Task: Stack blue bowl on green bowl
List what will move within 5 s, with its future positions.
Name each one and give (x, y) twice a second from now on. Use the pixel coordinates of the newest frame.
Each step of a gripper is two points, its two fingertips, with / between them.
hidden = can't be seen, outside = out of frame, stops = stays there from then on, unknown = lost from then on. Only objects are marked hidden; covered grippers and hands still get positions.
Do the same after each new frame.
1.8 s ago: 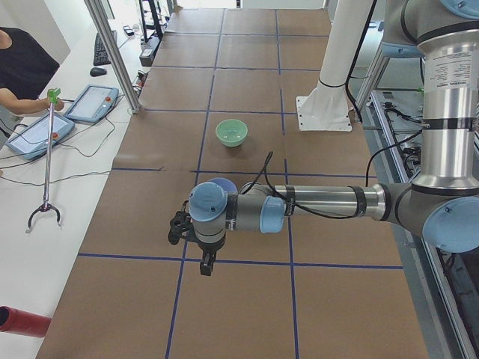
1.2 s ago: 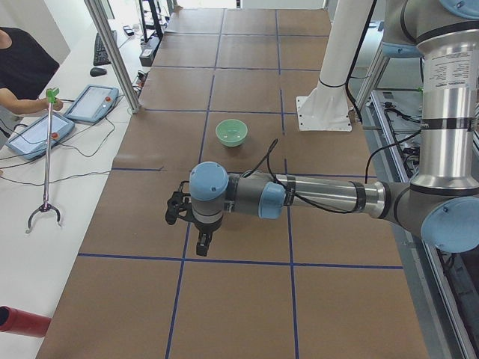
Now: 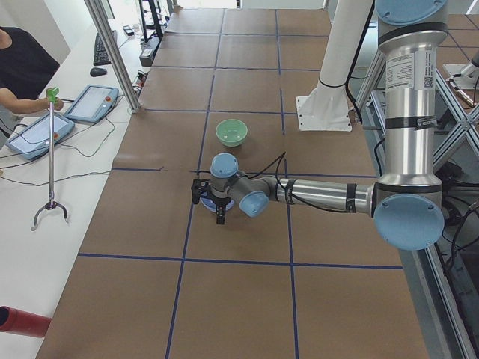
blue bowl: (219, 194) (219, 194) (219, 194) (214, 177) (208, 156) (216, 136) (226, 115) (229, 112) (229, 120) (229, 126) (231, 129)
robot's left gripper: (220, 222)/(221, 201) (222, 218)/(223, 203) (222, 210)/(222, 209) (216, 199)/(217, 198) (205, 172)/(205, 170) (220, 145)/(220, 144) (233, 123)/(233, 122) (232, 125)/(232, 124) (230, 133)/(230, 132) stops

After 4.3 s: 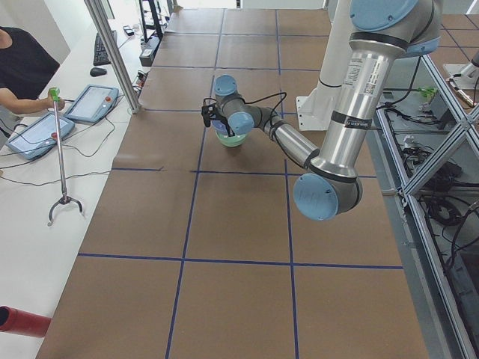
robot's left gripper: (231, 135)/(230, 134) (233, 135)/(232, 134) (233, 138)/(232, 130) (228, 138)/(228, 121) (204, 161)/(210, 143) (193, 202)/(202, 182) (198, 249)/(206, 224) (218, 258)/(222, 231) (220, 268)/(223, 241) stops

